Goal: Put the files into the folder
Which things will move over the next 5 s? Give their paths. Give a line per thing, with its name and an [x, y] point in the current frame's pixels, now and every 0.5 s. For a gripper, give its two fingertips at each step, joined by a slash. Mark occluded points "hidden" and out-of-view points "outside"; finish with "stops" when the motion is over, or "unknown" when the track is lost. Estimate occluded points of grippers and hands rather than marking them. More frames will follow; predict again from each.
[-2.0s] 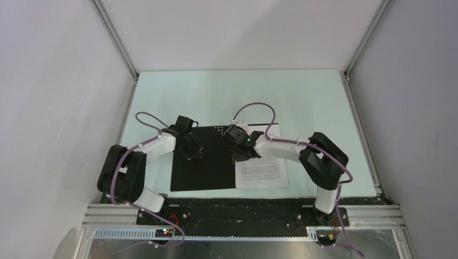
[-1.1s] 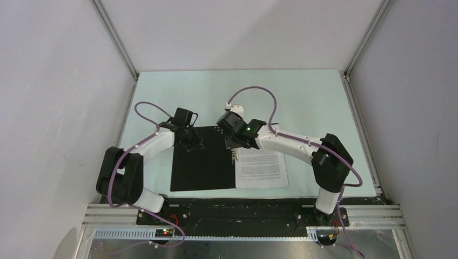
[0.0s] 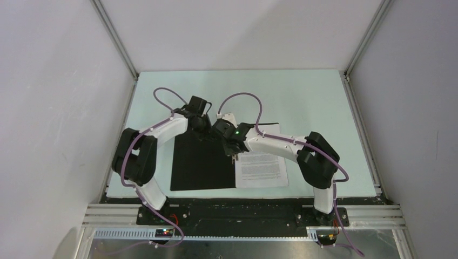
red folder with black interior: [228, 157] [229, 155] [231, 154] [234, 152] [239, 149] stops
white printed paper sheets: [260, 156] [261, 155] [263, 155] [265, 153] [270, 147] [272, 146] stops
robot's left gripper: [213, 139]/[216, 138] [227, 142]/[230, 141] [234, 144]/[236, 143] [238, 143]/[240, 142] [242, 145]/[243, 145] [243, 144]/[245, 144] [245, 144]/[246, 144] stops
robot's right gripper: [233, 151]/[233, 150] [236, 156]/[236, 155] [240, 157]/[241, 157] [241, 158]/[241, 158] [248, 154]/[248, 154] [249, 154]/[249, 154] [247, 154]/[248, 154] [247, 154]/[248, 154] [248, 151]/[249, 151] stops

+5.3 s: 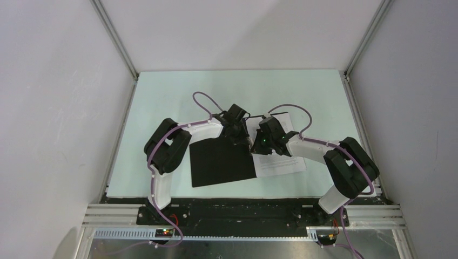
white printed paper sheets: [275, 145] [275, 145] [276, 144] [277, 143] [278, 142] [280, 141] [282, 140] [283, 140] [283, 140] [280, 139] [276, 138]
robot's left gripper: [247, 143]/[247, 143] [247, 143]/[247, 143] [248, 143]/[248, 143] [249, 143]/[249, 143] [249, 143]/[249, 143] [253, 142]/[253, 142] [252, 143]/[255, 142] [252, 143]/[257, 140] [252, 143]/[255, 142] [252, 144]/[254, 142] [244, 141]/[252, 136]
robot's right gripper: [252, 152]/[253, 152] [251, 154]/[252, 154] [253, 153]/[253, 153] [255, 152]/[255, 152] [256, 152]/[257, 152] [260, 150]/[261, 150] [263, 150]/[263, 150] [263, 151]/[263, 151] [261, 152]/[262, 152] [262, 155]/[263, 155] [265, 157]/[269, 157]

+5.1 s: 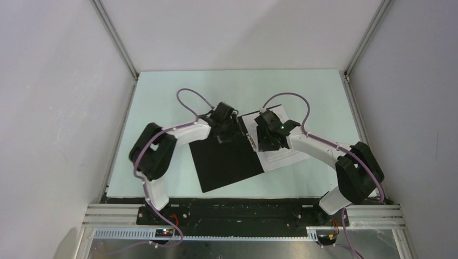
robot's left gripper: [230, 139]/[242, 134] [180, 154]/[193, 144] [181, 161]/[194, 151] [181, 162]/[195, 152] [182, 161]/[196, 151] [182, 161]/[196, 151] [182, 161]/[196, 152] [182, 161]/[196, 151] [182, 161]/[197, 151] [182, 161]/[197, 151] [188, 157]/[203, 147]
robot's right gripper: [260, 150]/[267, 149] [249, 146]/[253, 144] [249, 142]/[252, 141] [251, 141]/[251, 141] [250, 142]/[251, 141] [251, 144]/[253, 143] [252, 144]/[254, 144] [251, 147]/[252, 146] [253, 147]/[254, 146] [254, 146]/[254, 146] [256, 138]/[256, 138]

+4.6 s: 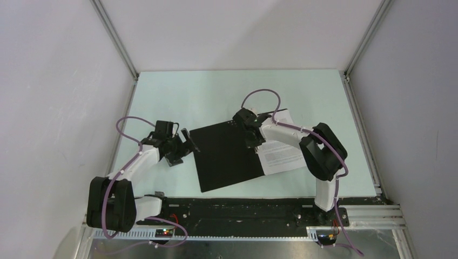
red folder with black interior: [247, 149] [249, 145] [250, 141] [251, 138] [243, 139] [238, 142] [241, 144] [245, 145] stops
white printed paper sheets: [278, 142] [280, 138] [282, 135] [282, 135] [271, 141] [256, 148] hidden hidden hidden hidden hidden
robot's left gripper: [183, 161]/[198, 150] [190, 155]/[204, 145] [194, 152]/[207, 142] [200, 147]/[210, 136] [198, 132]/[207, 122] [199, 124]/[211, 115] [213, 122]/[226, 115] [240, 125]/[256, 119] [247, 135]/[263, 130] [204, 124]/[223, 121] [193, 129]/[213, 127]
robot's right gripper: [254, 145]/[254, 145] [255, 138]/[255, 138] [256, 134]/[256, 134] [258, 132]/[258, 132] [248, 140]/[248, 140] [226, 146]/[229, 146] [227, 146]/[234, 148] [274, 125]/[285, 130] [285, 134]/[303, 142] [277, 132]/[295, 138] [277, 131]/[295, 137]

